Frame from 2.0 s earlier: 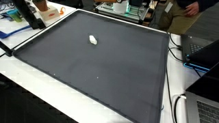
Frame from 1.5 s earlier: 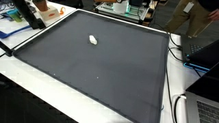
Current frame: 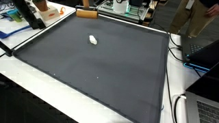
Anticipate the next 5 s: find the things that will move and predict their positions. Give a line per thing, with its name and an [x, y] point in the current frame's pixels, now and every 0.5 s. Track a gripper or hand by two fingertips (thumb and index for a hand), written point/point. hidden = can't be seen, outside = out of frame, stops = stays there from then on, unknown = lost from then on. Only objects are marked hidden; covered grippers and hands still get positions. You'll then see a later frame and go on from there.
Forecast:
wooden roller with handle: [87, 10] [88, 11] [93, 18] [94, 22] [94, 27] [95, 30] [95, 31] [96, 32] [94, 32] [88, 27] [88, 28]
human hand: [208, 11]/[205, 15] [213, 14]/[210, 18] stops
gripper: outside outside outside [88, 5]/[96, 6] [89, 12]/[97, 13] [90, 14]/[98, 15] [91, 15]/[99, 16] [91, 17]/[99, 17] [91, 18]/[99, 19] [80, 7]/[88, 8] [82, 10]/[91, 11]

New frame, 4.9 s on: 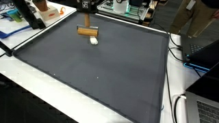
wooden roller with handle: [88, 27] [89, 31] [89, 31] [89, 31] [89, 30] [88, 28] [92, 19] [93, 17] [95, 21] [97, 26] [96, 30]
gripper: [82, 9]/[90, 10] [84, 15]/[93, 17] [85, 15]/[93, 17] [85, 15]/[93, 17] [85, 15]/[93, 17] [84, 15]/[91, 16] [83, 2]/[91, 2] outside outside [94, 9]/[101, 10] [96, 16]/[103, 18]

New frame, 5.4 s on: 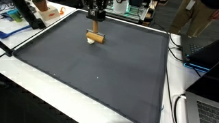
wooden roller with handle: [95, 33] [98, 32] [95, 29] [92, 29] [92, 31] [91, 32] [90, 34] [87, 38] [82, 35] [77, 28] [84, 28]
gripper: [91, 15]/[98, 18] [94, 16]/[101, 18] [90, 9]/[98, 10] [88, 13]/[95, 16] [89, 14]/[96, 17] [88, 16]/[95, 19] [88, 18]/[94, 21] [85, 20]/[92, 24] [78, 23]/[83, 27] [71, 6]/[78, 9] [85, 5]/[93, 7]

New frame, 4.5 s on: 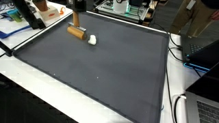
wooden roller with handle: [76, 27] [85, 28] [91, 30] [90, 33] [91, 31] [91, 28] [88, 23] [93, 9] [104, 4] [101, 2] [93, 2]
human hand: [214, 14]/[211, 18] [214, 15]/[211, 18] [214, 15]/[211, 18] [214, 15]/[211, 18] [214, 15]/[211, 18] [214, 15]/[211, 18] [212, 14]/[209, 18] outside [217, 21]/[215, 23] [216, 17]/[213, 20] [214, 15]/[210, 18]
gripper: [72, 5]/[78, 7] [85, 5]/[93, 7] [88, 13]/[95, 16] [86, 17]/[93, 20] [87, 16]/[94, 19] [88, 14]/[95, 17] [83, 10]/[90, 12] outside outside outside outside

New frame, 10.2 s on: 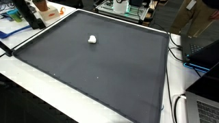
wooden roller with handle: hidden hidden [78, 1] [78, 2] [77, 4] [68, 6] [67, 7] [69, 11] [72, 20] [74, 26] [75, 29]
human hand: [215, 15]/[212, 19] [214, 15]/[211, 18] [212, 14]/[209, 18] [212, 14]/[209, 18] [212, 14]/[209, 18] [211, 14]/[208, 18] [211, 14]/[208, 18] [212, 14]/[209, 18] [214, 15]/[212, 18] [214, 15]/[212, 18] [212, 14]/[209, 18]
gripper: outside outside outside outside outside outside outside outside outside [56, 3]/[68, 7] [57, 7]/[69, 11]

